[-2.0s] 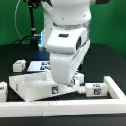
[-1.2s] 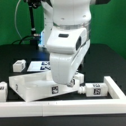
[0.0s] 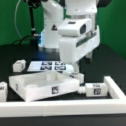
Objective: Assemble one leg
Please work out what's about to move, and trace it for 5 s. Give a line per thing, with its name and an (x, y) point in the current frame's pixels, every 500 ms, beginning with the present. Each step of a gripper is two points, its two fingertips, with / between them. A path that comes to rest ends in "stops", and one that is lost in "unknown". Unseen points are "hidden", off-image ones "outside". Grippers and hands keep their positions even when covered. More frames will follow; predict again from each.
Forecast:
white table leg: (74, 77) (74, 77) (74, 77) (75, 76) (83, 71) (87, 70) (89, 70) (92, 71) stops
gripper: (79, 71)/(87, 64) (77, 77)/(86, 70) (74, 82)/(83, 74) (76, 80)/(80, 76) (83, 72)/(89, 70) (84, 72)/(91, 70) (83, 72)/(90, 71) (90, 73)/(97, 71) (86, 73)/(100, 70) (84, 71)/(98, 65) (85, 71)/(98, 65)

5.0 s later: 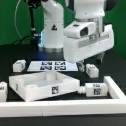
white table leg: (94, 90) (94, 90) (94, 90) (94, 90) (94, 90) (94, 90) (94, 89) (95, 88) (90, 79) (82, 73) (75, 69)
gripper: (85, 71)/(98, 65) (92, 76)/(101, 68) (93, 78)/(98, 71) (96, 89)/(97, 80) (97, 90)/(98, 80) (95, 96)/(97, 86) (95, 94)/(96, 88) (97, 92)/(98, 88) (91, 83)/(92, 80) (87, 81)/(90, 78) (74, 65)/(78, 63)

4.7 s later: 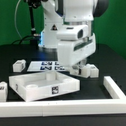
white table leg: (79, 71) (73, 67) (68, 64) (66, 66) (66, 69) stops
gripper: (78, 73)/(81, 71) (74, 66)/(78, 64) (66, 65)/(70, 63) (64, 70)/(68, 68) (63, 72)/(71, 68) (61, 66)/(73, 61) (60, 66)/(72, 61) (54, 67)/(65, 61) (44, 71)/(51, 63) (37, 75)/(40, 66) (29, 81)/(31, 72)

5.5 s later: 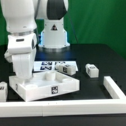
white square tabletop: (44, 85) (39, 89) (51, 89) (64, 90) (77, 90) (83, 90) (85, 90) stops
gripper: (30, 79)/(30, 75) (33, 77)/(34, 76) (51, 77)/(51, 77) (52, 78)/(52, 77) (67, 78)/(67, 78) (73, 78)/(73, 77) (73, 80)/(73, 76) (81, 70)/(83, 62) (83, 68)/(92, 62) (86, 66)/(103, 62) (87, 66)/(104, 63)

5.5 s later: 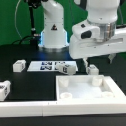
white table leg: (92, 71) (92, 71) (92, 71) (92, 71) (93, 71) (91, 64) (92, 56) (97, 61) (99, 64) (102, 68) (105, 73)
gripper: (89, 66)/(107, 63) (88, 64)/(105, 61) (86, 68)/(103, 65) (86, 71)/(103, 69) (88, 71)/(101, 69) (91, 64)/(98, 63) (87, 51)/(96, 49) (93, 58)/(102, 56) (92, 59)/(101, 57) (93, 63)/(103, 61) (95, 65)/(105, 64)

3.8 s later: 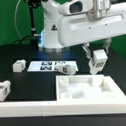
white table leg: (98, 62) (101, 66) (104, 71) (106, 76) (108, 81) (108, 82) (109, 82) stops
gripper: (93, 57)/(102, 55) (91, 62)/(101, 60) (94, 65)/(104, 64) (102, 69)/(112, 67) (103, 72)/(112, 71) (101, 75)/(111, 73) (98, 75)/(114, 73) (95, 76)/(117, 72) (99, 74)/(121, 69) (96, 77)/(120, 71) (97, 77)/(121, 71)

